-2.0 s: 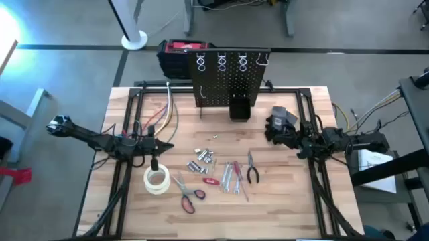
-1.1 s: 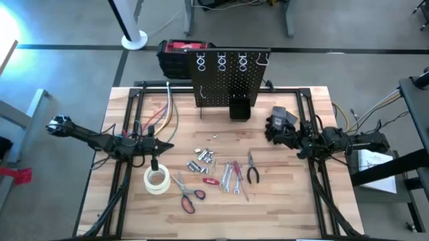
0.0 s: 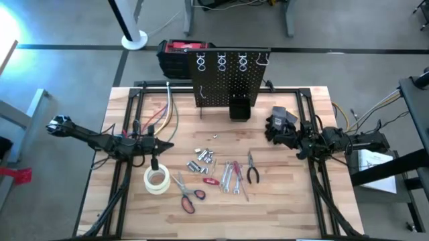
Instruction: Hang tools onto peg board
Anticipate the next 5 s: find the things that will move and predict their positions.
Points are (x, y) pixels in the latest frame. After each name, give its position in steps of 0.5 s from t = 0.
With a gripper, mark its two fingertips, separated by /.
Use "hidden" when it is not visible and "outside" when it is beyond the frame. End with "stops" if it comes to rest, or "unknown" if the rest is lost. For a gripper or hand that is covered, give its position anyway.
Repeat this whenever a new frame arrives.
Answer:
red-handled screwdriver: (241, 178) (241, 178) (241, 178) (241, 178) (241, 178) (241, 178) (241, 178) (241, 178) (241, 179) (240, 181) (240, 189)
robot's right gripper: (275, 137)/(275, 137) (275, 135)/(275, 135) (267, 143)/(267, 143) (264, 137)/(264, 137) (258, 135)/(258, 135) (249, 142)/(249, 142) (233, 154)/(236, 148) (236, 163)/(243, 157) (234, 167)/(240, 161) (237, 171)/(239, 166) (234, 165)/(236, 163)

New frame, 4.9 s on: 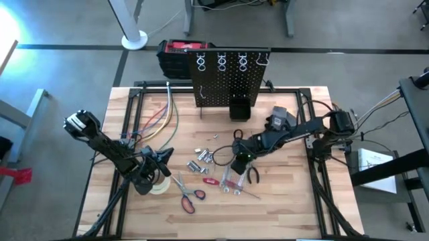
red-handled screwdriver: (240, 189) (239, 187) (239, 187) (239, 187) (236, 183) (230, 133) (241, 76) (254, 52) (260, 41) (253, 39) (247, 39)
robot's left gripper: (174, 149)/(174, 149) (176, 153)/(176, 153) (181, 157)/(181, 157) (182, 155)/(182, 155) (182, 153)/(182, 153) stops
robot's right gripper: (236, 162)/(238, 160) (230, 181)/(231, 173) (230, 190)/(231, 180) (231, 185)/(232, 182) (226, 178)/(227, 174) (223, 130)/(224, 126) (240, 65)/(242, 62) (258, 41)/(261, 38) (264, 34)/(267, 31) (246, 33)/(250, 30) (244, 35)/(247, 32)

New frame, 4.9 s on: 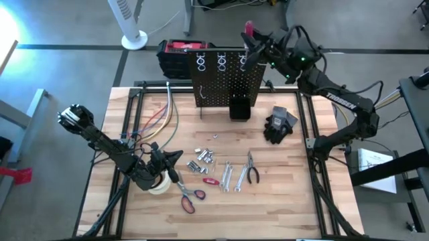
red-handled screwdriver: (248, 37) (245, 49) (244, 57) stops
robot's left gripper: (183, 152)/(183, 152) (183, 152)/(183, 152) (183, 152)/(183, 152) (183, 152)/(183, 152) (183, 152)/(183, 152) (185, 156)/(185, 156) (189, 165)/(190, 165) (197, 169)/(198, 175) (200, 170)/(203, 176) (201, 172)/(203, 178) (199, 166)/(202, 172)
robot's right gripper: (245, 33)/(248, 30) (238, 45)/(241, 42) (242, 51)/(245, 49) (242, 49)/(251, 42) (252, 58)/(262, 48) (242, 120)/(245, 109) (230, 164)/(231, 154) (220, 180)/(222, 168) (212, 188)/(214, 176) (213, 186)/(215, 178) (217, 186)/(218, 183)

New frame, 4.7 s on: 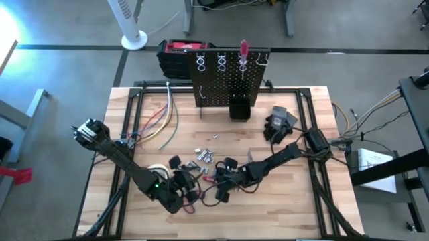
red T-handle hex key: (212, 175) (216, 175) (219, 175) (222, 175) (219, 173) (218, 172) (214, 162) (206, 136) (208, 94) (222, 61) (225, 52)
robot's left gripper: (200, 167)/(202, 173) (198, 164)/(200, 170) (204, 168)/(205, 175) (210, 174)/(211, 187) (215, 168)/(216, 182) (218, 167)/(218, 180) (218, 174)/(218, 176) (205, 139)/(206, 142) (203, 94)/(204, 97) (221, 59)/(222, 61) (216, 41)/(217, 43)
robot's right gripper: (214, 183)/(215, 179) (219, 185)/(219, 183) (231, 183)/(230, 180) (228, 179)/(228, 177) (226, 176)/(225, 174) (225, 175)/(225, 174) (226, 175)/(225, 174) (237, 158)/(237, 151) (247, 157)/(248, 151) (243, 162)/(244, 158) (243, 163)/(243, 161)

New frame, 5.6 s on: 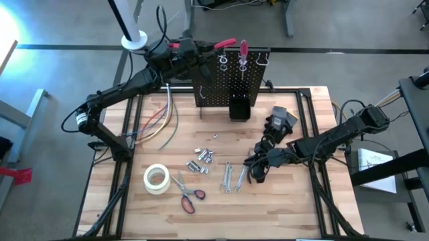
red T-handle hex key: (225, 46) (225, 51) (225, 57) (223, 61) stops
robot's left gripper: (221, 45)/(222, 47) (222, 50)/(223, 52) (222, 56)/(223, 58) (219, 57)/(222, 62) (208, 54)/(212, 59) (195, 73)/(198, 79) (186, 129)/(188, 136) (190, 154)/(191, 160) (197, 158)/(198, 164) (199, 157)/(201, 163) (202, 158)/(204, 163)
robot's right gripper: (244, 163)/(245, 162) (243, 162)/(243, 161) (243, 162)/(244, 160) (244, 161)/(244, 160) (244, 162)/(244, 160) (244, 162)/(244, 161) (243, 162)/(243, 160) (243, 163)/(244, 159) (253, 163)/(255, 160) (250, 168)/(252, 165) (242, 164)/(243, 161)

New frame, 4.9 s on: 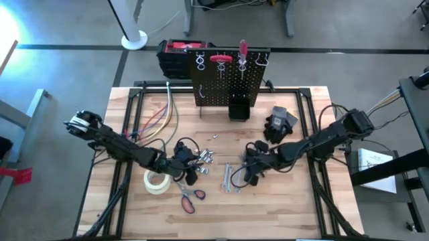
silver wrench: (241, 179) (241, 179) (241, 178) (240, 172) (233, 155) (224, 156) (220, 155) (219, 153) (219, 151) (218, 149) (209, 145)
robot's left gripper: (201, 158)/(203, 163) (202, 158)/(205, 163) (202, 158)/(204, 163) (202, 159)/(204, 164) (212, 155)/(214, 161) (214, 153)/(215, 159) (215, 156)/(216, 162) (215, 154)/(217, 160) (219, 150)/(220, 156) (226, 154)/(226, 155) (215, 149)/(215, 149)
robot's right gripper: (243, 165)/(244, 162) (242, 165)/(242, 162) (242, 165)/(242, 164) (241, 156)/(241, 156) (239, 138)/(239, 138) (230, 142)/(230, 142) (225, 142)/(225, 142) (225, 139)/(225, 139) (225, 136)/(225, 136) stops

